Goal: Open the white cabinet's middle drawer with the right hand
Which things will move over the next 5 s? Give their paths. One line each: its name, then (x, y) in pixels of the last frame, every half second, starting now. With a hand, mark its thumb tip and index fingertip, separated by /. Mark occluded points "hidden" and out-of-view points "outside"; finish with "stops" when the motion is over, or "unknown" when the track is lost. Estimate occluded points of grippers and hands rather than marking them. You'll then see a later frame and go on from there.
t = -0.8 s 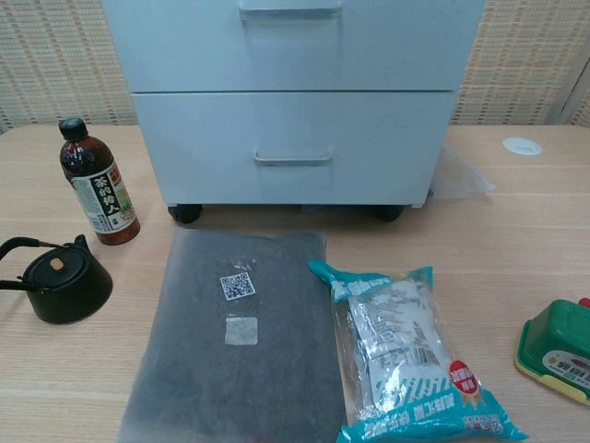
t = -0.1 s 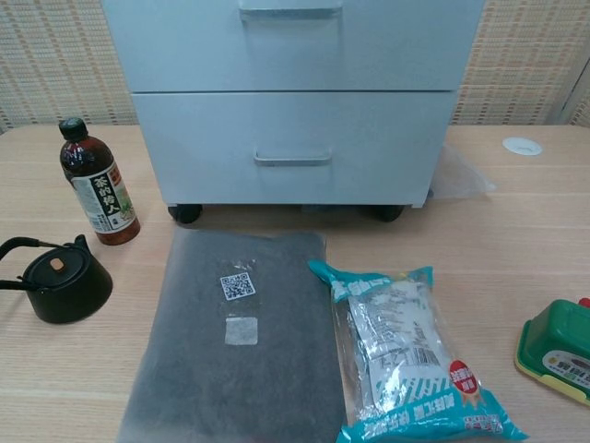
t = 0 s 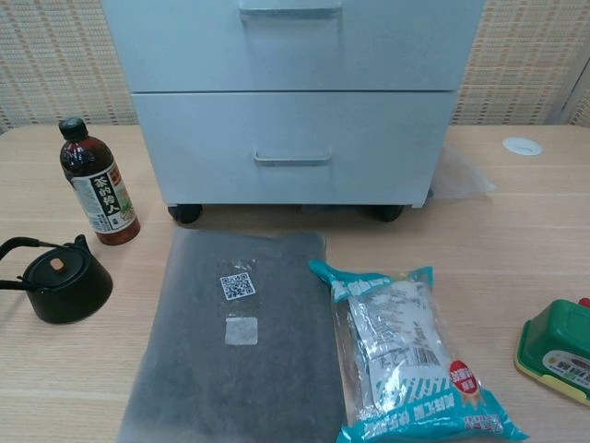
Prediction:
white drawer with metal handle: (292, 32) (292, 32) (292, 32) (292, 32) (292, 33) (292, 36) (292, 42) (292, 49) (291, 56) (290, 66) (289, 70)
right robot hand: outside outside (425, 42)/(356, 0) (374, 43)/(315, 1) (360, 52)/(311, 6) (356, 64)/(308, 14) (355, 70)/(303, 21) (355, 83)/(297, 29) (358, 96)/(292, 39) (362, 109)/(286, 50) (370, 93)/(272, 27)

